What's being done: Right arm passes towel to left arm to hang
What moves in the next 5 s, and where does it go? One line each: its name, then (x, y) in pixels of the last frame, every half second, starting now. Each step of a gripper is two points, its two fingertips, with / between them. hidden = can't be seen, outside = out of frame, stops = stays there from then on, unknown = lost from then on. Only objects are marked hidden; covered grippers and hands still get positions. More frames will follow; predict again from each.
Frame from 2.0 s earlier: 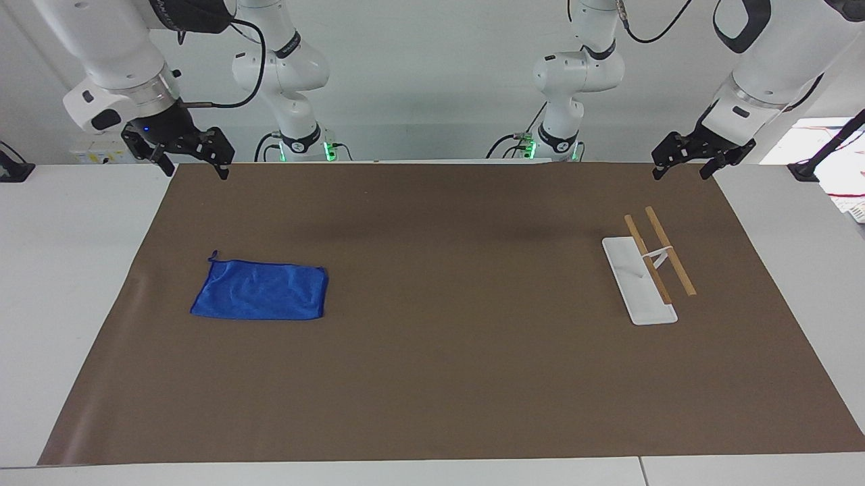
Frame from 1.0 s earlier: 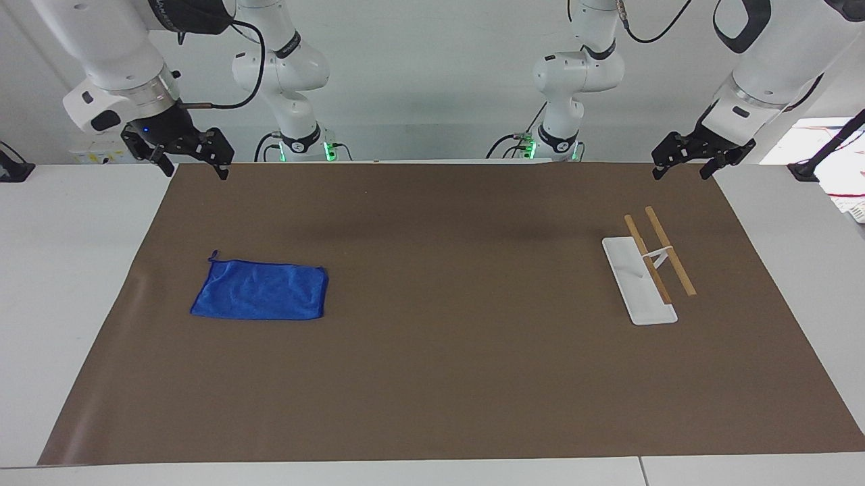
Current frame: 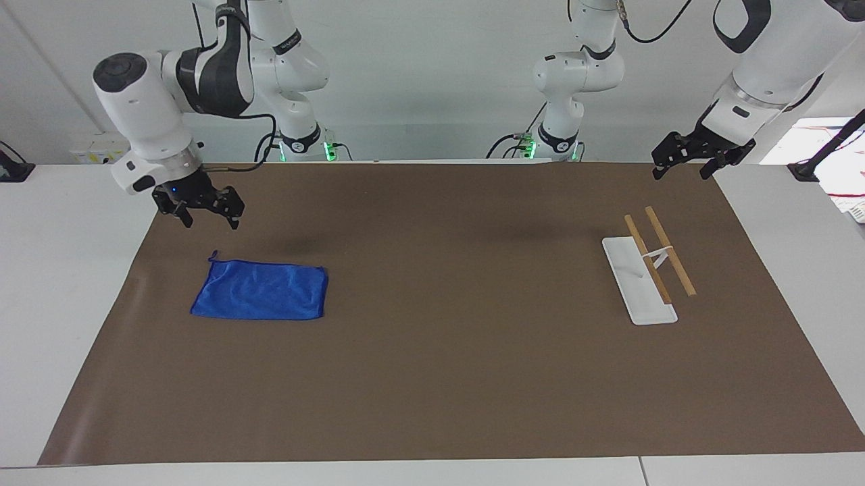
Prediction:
blue towel: (262, 290) (262, 290) (262, 290) (262, 291) (264, 292) (269, 279) (330, 262) (419, 239) (459, 224) (498, 215) (494, 217)
robot's left gripper: (659, 176)/(703, 175) (659, 176)/(703, 175) (659, 176)/(703, 175) (659, 176)/(703, 175) (659, 176)/(703, 175) (659, 176)/(703, 175) (659, 176)/(703, 175) (638, 183)/(678, 179) (580, 210)/(600, 193) (541, 229)/(544, 202) (522, 259)/(514, 227)
robot's right gripper: (191, 224)/(234, 226) (205, 268)/(243, 270) (216, 283)/(252, 285) (224, 282)/(258, 284) (239, 284)/(245, 285) (247, 263)/(249, 263) (315, 241)/(318, 241) (412, 222)/(413, 223) (451, 212)/(452, 213) (490, 199)/(491, 200) (490, 201)/(490, 202)

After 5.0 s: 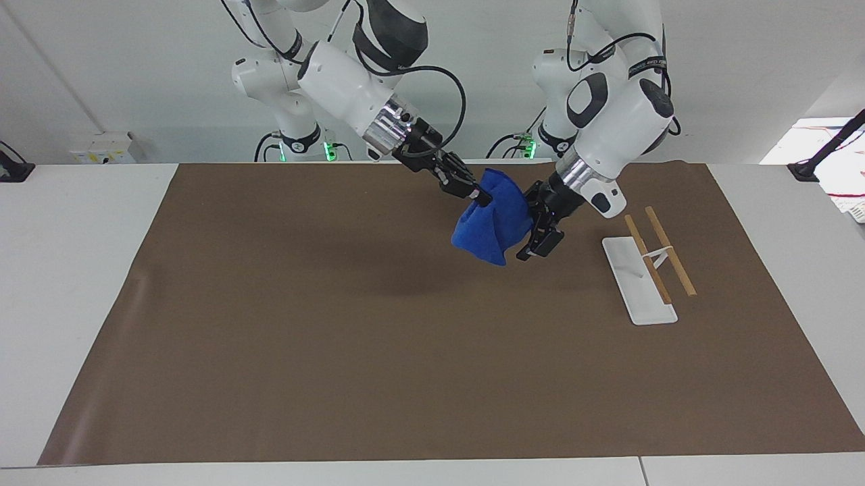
blue towel: (493, 217) (496, 219) (501, 219) (557, 261) (587, 246) (631, 250) (659, 251) (669, 252) (667, 255) (655, 266) (654, 267)
robot's left gripper: (522, 257)/(516, 226) (519, 254)/(515, 243) (529, 245)/(529, 244) (565, 244)/(565, 243) (605, 225)/(605, 224) (651, 231)/(650, 230) (704, 235)/(703, 235) (714, 235)/(713, 234) (716, 239)/(711, 235) (755, 243)/(719, 221) (717, 258)/(706, 233)
robot's right gripper: (488, 201)/(489, 203) (493, 200)/(493, 201) (491, 201)/(492, 202) (461, 211)/(470, 221) (326, 252)/(359, 257) (247, 239)/(292, 243) (204, 198)/(253, 202) (181, 183)/(231, 189) stops

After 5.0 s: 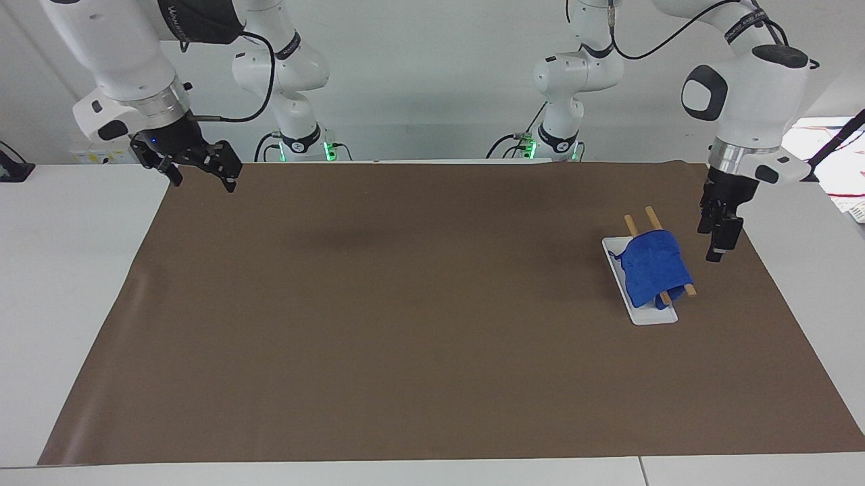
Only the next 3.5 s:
robot's left gripper: (714, 259)/(705, 233) (692, 246)/(723, 231) (673, 206)/(715, 199) (662, 176)/(705, 173) stops

